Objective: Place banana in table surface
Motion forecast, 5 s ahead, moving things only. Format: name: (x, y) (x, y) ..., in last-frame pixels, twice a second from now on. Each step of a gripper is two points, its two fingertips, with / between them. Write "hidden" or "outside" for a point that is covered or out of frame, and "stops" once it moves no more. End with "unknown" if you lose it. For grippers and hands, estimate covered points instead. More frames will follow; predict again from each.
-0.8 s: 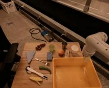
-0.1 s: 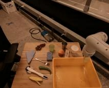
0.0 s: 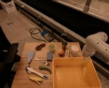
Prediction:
robot's right gripper: (84, 63)/(82, 52) (84, 63)/(82, 52) (84, 63)/(82, 52) (84, 62)/(82, 52) (78, 61)/(74, 51) (66, 62)/(61, 52) (61, 63)/(55, 54) (60, 62)/(53, 52) (54, 64)/(47, 55) (45, 71)/(38, 63) (43, 73)/(36, 65)

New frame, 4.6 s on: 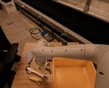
yellow banana: (36, 79) (36, 79) (36, 79) (36, 79) (36, 79) (35, 79) (33, 78) (31, 75) (28, 75) (26, 79) (28, 79)
robot's right gripper: (44, 72)/(37, 64) (43, 73)/(36, 65) (41, 76)/(34, 68) (39, 81)/(32, 73) (38, 83)/(32, 75) (38, 83)/(33, 76) (35, 78)/(34, 77) (33, 73)/(33, 72) (29, 74)/(29, 73) (29, 80)/(25, 76) (33, 83)/(25, 75)

